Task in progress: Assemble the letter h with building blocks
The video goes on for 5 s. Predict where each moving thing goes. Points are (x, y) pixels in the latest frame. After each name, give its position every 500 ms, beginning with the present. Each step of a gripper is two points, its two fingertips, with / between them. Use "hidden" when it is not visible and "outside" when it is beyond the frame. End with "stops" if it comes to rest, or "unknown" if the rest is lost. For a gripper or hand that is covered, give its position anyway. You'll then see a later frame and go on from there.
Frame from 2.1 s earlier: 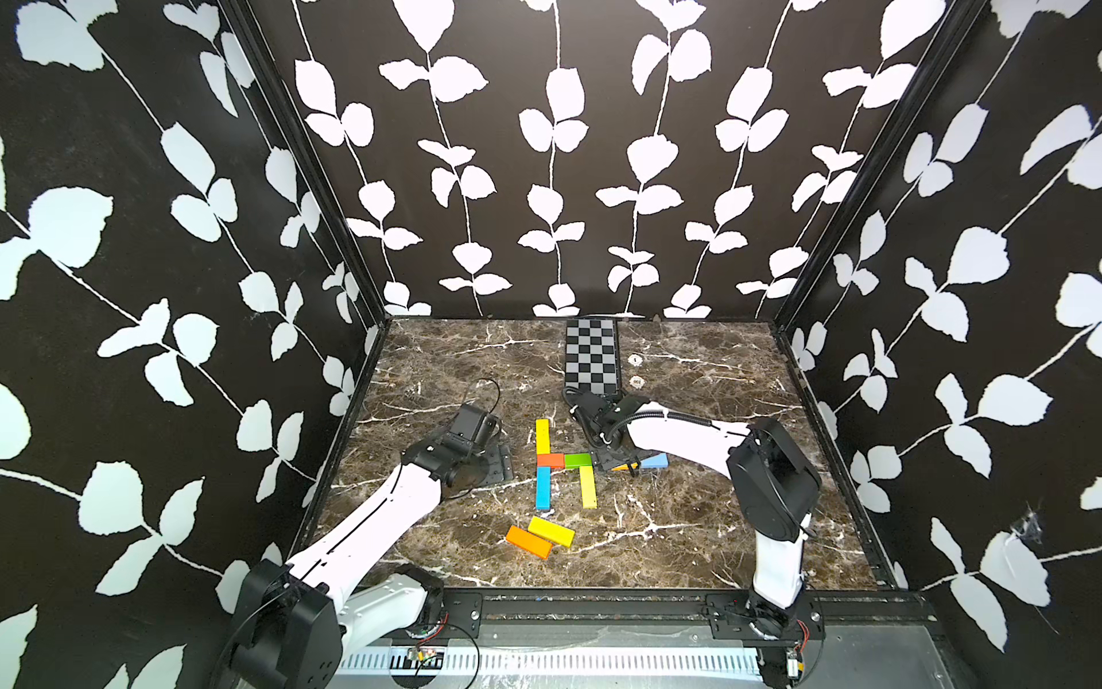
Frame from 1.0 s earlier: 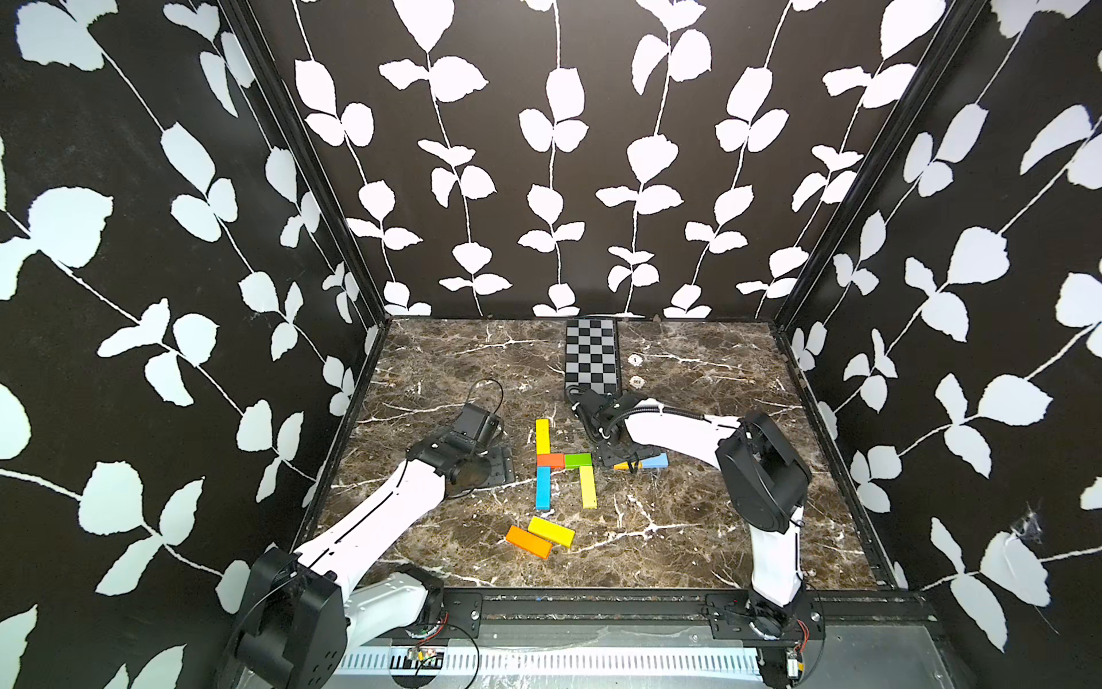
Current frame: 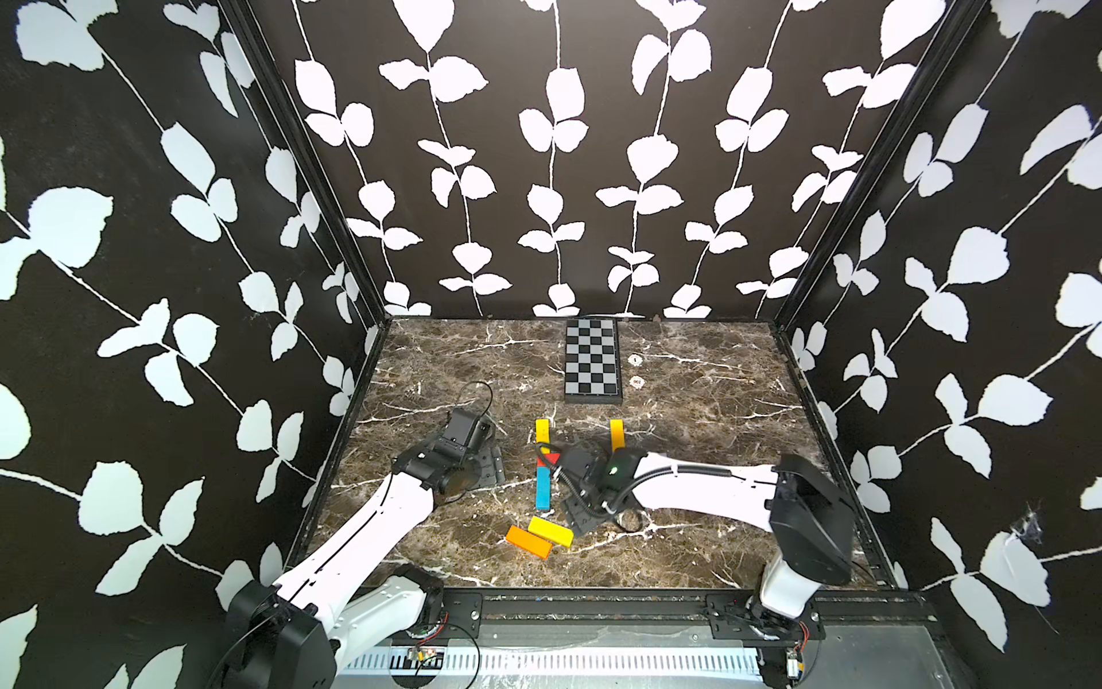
long yellow block: (551, 532) (551, 532) (551, 532) (547, 535) (570, 518) (614, 515) (638, 514) stops
robot's left gripper: (461, 476)/(497, 465) (453, 484)/(489, 471) (451, 485)/(487, 471) (448, 485)/(484, 472) (449, 480)/(485, 466) (471, 465)/(503, 456) (492, 431)/(522, 424) (516, 417)/(539, 410) stops
robot's right gripper: (571, 520)/(601, 505) (554, 536)/(573, 518) (555, 547)/(571, 529) (552, 547)/(560, 537) (574, 527)/(583, 519) (641, 522)/(653, 521) (633, 519)/(644, 519) stops

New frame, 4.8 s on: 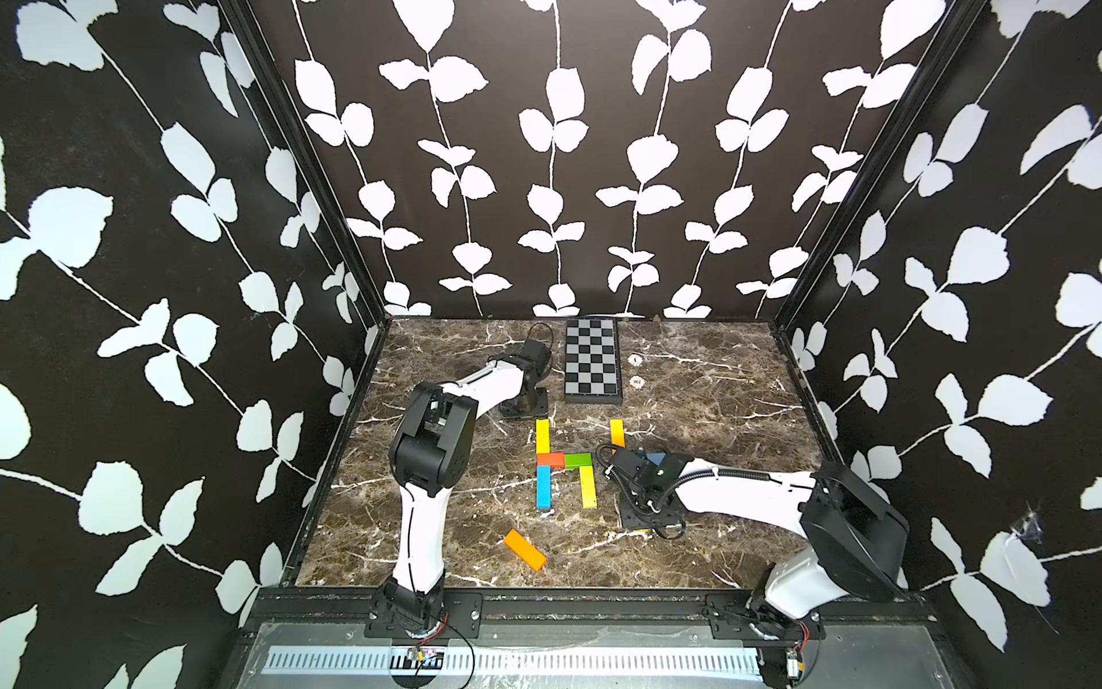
long yellow block: (639, 515) (641, 512) (641, 510) (627, 501) (625, 501) (624, 494) stops
robot's left gripper: (519, 418)/(539, 416) (521, 419)/(539, 417) (516, 420)/(539, 418) (487, 386)/(516, 380) (470, 424)/(501, 417) (467, 433)/(499, 427) (467, 435)/(499, 429) stops
robot's right gripper: (631, 518)/(642, 519) (633, 516)/(644, 516) (634, 516)/(645, 516) (618, 505)/(629, 505) (619, 499)/(628, 499) (616, 491)/(626, 492) (618, 489)/(628, 490) (616, 490)/(631, 490) (616, 490)/(629, 490) (614, 490)/(628, 491) (607, 486)/(635, 487)

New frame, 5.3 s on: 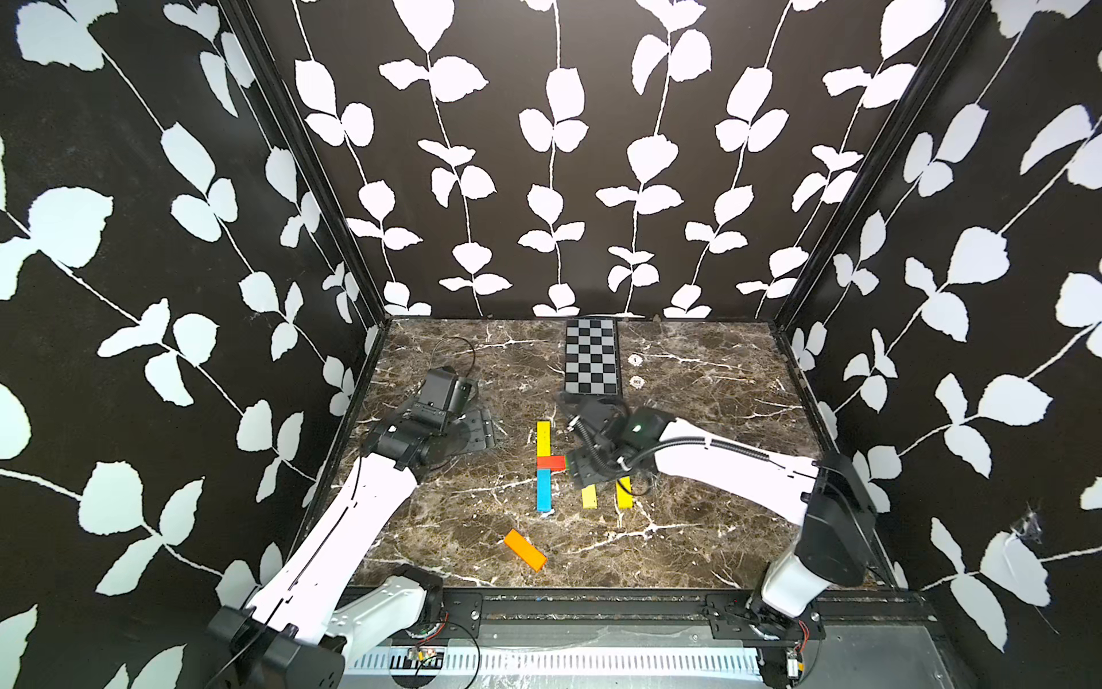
long orange block: (525, 549) (525, 549) (531, 546) (548, 538) (613, 516) (670, 496) stops
robot's left gripper: (452, 435)/(488, 427) (423, 450)/(464, 437) (420, 457)/(462, 442) (420, 459)/(461, 443) (464, 468)/(496, 456) stops
robot's right gripper: (571, 476)/(604, 469) (524, 551)/(546, 533) (520, 560)/(535, 546) (542, 530)/(551, 523) (665, 498)/(676, 498) (653, 493)/(676, 494) (657, 489)/(668, 489) stops

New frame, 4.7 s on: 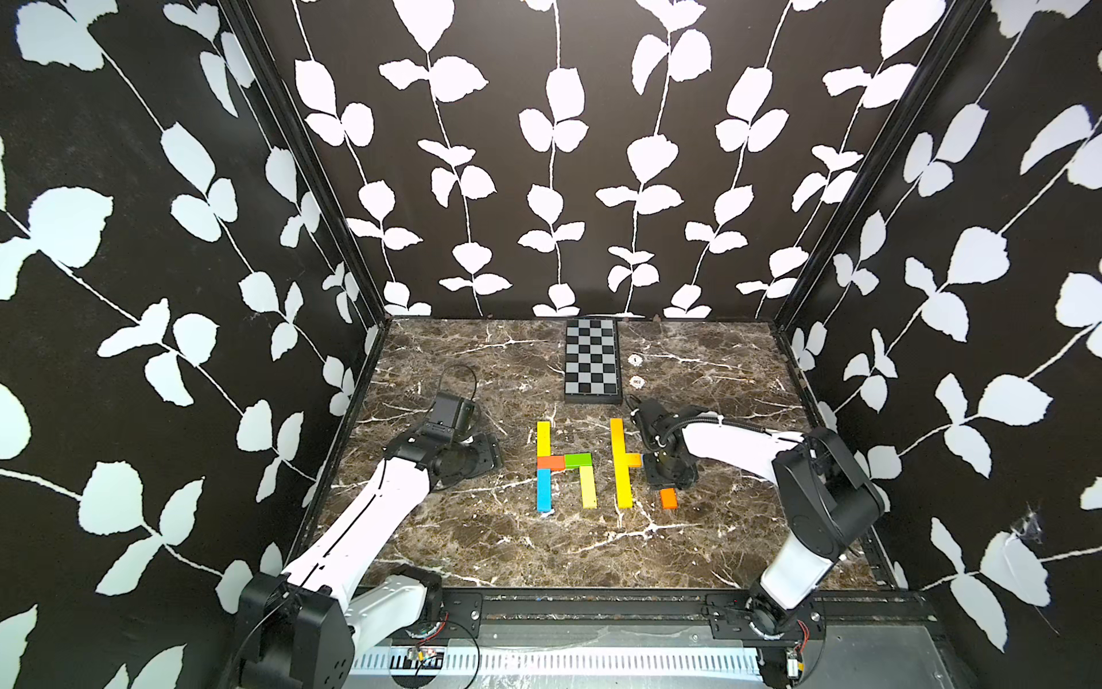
robot's left gripper: (472, 468)/(502, 455) (471, 468)/(502, 456) (470, 469)/(500, 457) (470, 469)/(501, 457) (470, 469)/(501, 457) (470, 469)/(501, 457) (469, 469)/(500, 457) (426, 392)/(471, 384) (396, 418)/(439, 411) (416, 413)/(457, 410) (420, 408)/(461, 407)
robot's right gripper: (656, 485)/(672, 485) (656, 485)/(670, 484) (656, 484)/(670, 484) (656, 485)/(671, 484) (656, 484)/(671, 484) (656, 482)/(669, 482) (653, 479)/(672, 479) (694, 408)/(740, 417) (781, 453)/(827, 476) (721, 422)/(761, 428) (717, 413)/(757, 418)

